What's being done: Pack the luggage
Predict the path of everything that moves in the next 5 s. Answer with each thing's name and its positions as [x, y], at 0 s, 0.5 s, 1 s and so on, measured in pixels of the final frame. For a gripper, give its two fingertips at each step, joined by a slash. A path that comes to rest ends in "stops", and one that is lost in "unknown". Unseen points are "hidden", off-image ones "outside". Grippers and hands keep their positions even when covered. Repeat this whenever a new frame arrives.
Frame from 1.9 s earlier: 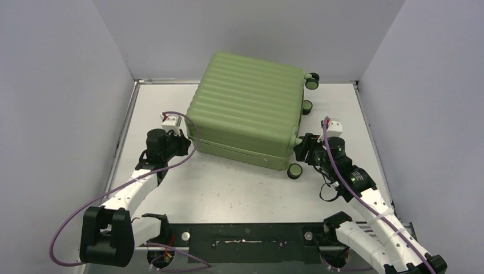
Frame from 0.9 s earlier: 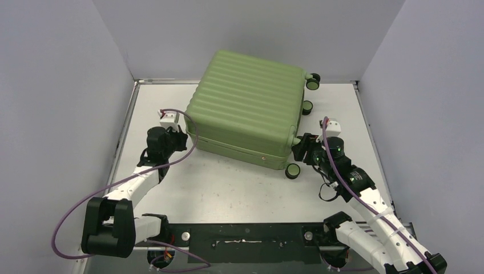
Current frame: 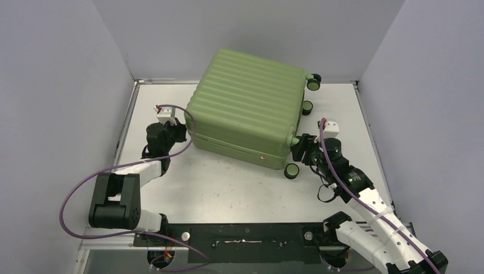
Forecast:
green hard-shell suitcase: [249, 110] [250, 109] [252, 108] [255, 108] [259, 109] [262, 110] [263, 111] [263, 111] [261, 111] [256, 111] [253, 111]
robot's left gripper: [185, 125]/[185, 125] [188, 118]/[188, 118] [191, 116]/[191, 116] [197, 110]/[197, 110] [202, 111]/[202, 111] [178, 103]/[195, 105] [195, 92]/[210, 91] [214, 125]/[231, 128] [215, 146]/[232, 152] [208, 148]/[227, 154] [215, 156]/[232, 164]
robot's right gripper: [293, 148]/[305, 149] [292, 148]/[304, 149] [291, 149]/[303, 149] [293, 150]/[304, 151] [298, 152]/[310, 153] [300, 145]/[321, 147] [302, 118]/[321, 130] [301, 125]/[321, 133] [289, 143]/[307, 142] [266, 156]/[276, 153] [253, 155]/[263, 153]

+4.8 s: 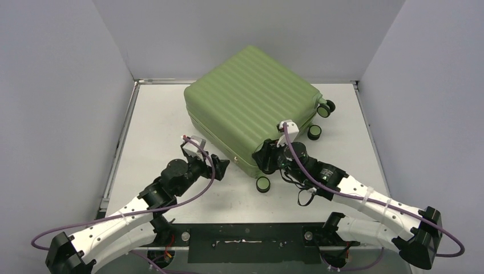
robot's left gripper: [210, 152]/[229, 159] [225, 159]/[237, 166] [230, 156]/[238, 162] [233, 156]/[238, 160] [237, 160]/[237, 160] [238, 164]/[238, 164] [244, 170]/[244, 170] [251, 173]/[251, 173] [256, 174]/[256, 174] [260, 186]/[260, 186] [238, 180]/[243, 186]
robot's right gripper: [253, 155]/[263, 153] [254, 155]/[263, 153] [254, 155]/[263, 153] [254, 155]/[263, 153] [254, 155]/[263, 153] [253, 155]/[262, 153] [252, 155]/[261, 153] [251, 156]/[260, 154] [250, 156]/[259, 155] [239, 154]/[247, 153] [226, 158]/[238, 156]

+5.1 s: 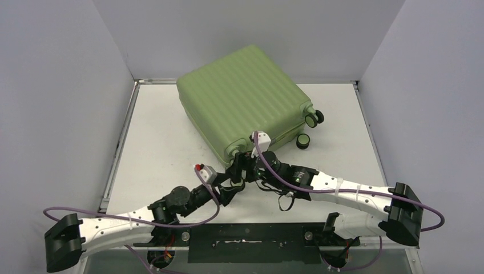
green hard-shell suitcase: [244, 107] [244, 107] [244, 107] [245, 107] [260, 106] stops
robot's left gripper: [232, 176]/[240, 185] [208, 166]/[227, 171] [194, 141]/[214, 137] [190, 134]/[203, 124] [198, 121]/[210, 112] [190, 131]/[205, 124] [186, 152]/[203, 147] [200, 154]/[213, 157] [208, 151]/[217, 158] [209, 146]/[217, 152] [211, 147]/[216, 151]
robot's right gripper: [227, 170]/[243, 166] [271, 128]/[292, 126] [307, 89]/[324, 98] [300, 95]/[312, 103] [307, 109]/[318, 117] [305, 120]/[323, 126] [303, 132]/[323, 135] [304, 136]/[324, 138] stops

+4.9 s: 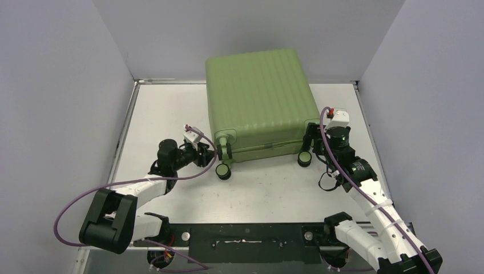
robot's left gripper: [211, 147]/[216, 151] [215, 149]/[215, 149] [214, 152]/[217, 155] [210, 153]/[216, 159] [213, 150]/[218, 156] [215, 150]/[219, 154] [217, 151]/[218, 152] [218, 152]/[218, 152] [221, 155]/[221, 155] stops

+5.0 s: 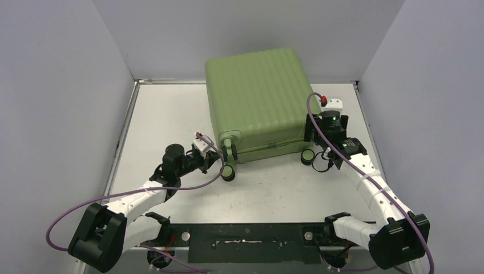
green hard-shell suitcase: [262, 107] [262, 107] [262, 107] [261, 107] [263, 107] [268, 104] [270, 105] [266, 107] [262, 107] [254, 105] [244, 103]
robot's left gripper: [221, 156]/[221, 156] [224, 159]/[224, 159] [229, 162]/[229, 162] [238, 163]/[238, 163] [245, 161]/[245, 161] [250, 154]/[250, 154] [251, 156]/[251, 156] [268, 166]/[268, 166] [279, 175]/[279, 175] [240, 157]/[254, 168] [211, 159]/[233, 167]
robot's right gripper: [310, 132]/[329, 133] [313, 130]/[325, 130] [312, 130]/[324, 131] [312, 130]/[323, 131] [312, 130]/[324, 132] [317, 130]/[328, 132] [316, 133]/[328, 134] [311, 137]/[322, 138] [304, 137]/[315, 138] [291, 139]/[301, 140] [273, 144]/[292, 143]

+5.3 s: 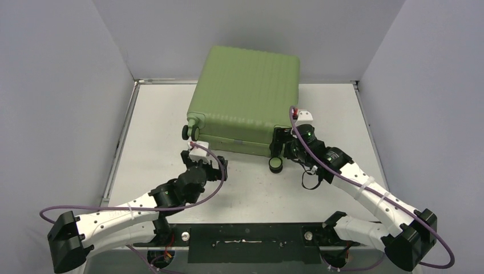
robot's left gripper: [205, 157]/[226, 160] [203, 151]/[223, 152] [209, 148]/[227, 151] [211, 144]/[222, 145] [217, 141]/[227, 143] [218, 143]/[228, 145] [222, 140]/[230, 141] [225, 140]/[228, 141] [227, 140]/[227, 140] [223, 144]/[223, 144] [218, 146]/[220, 147]

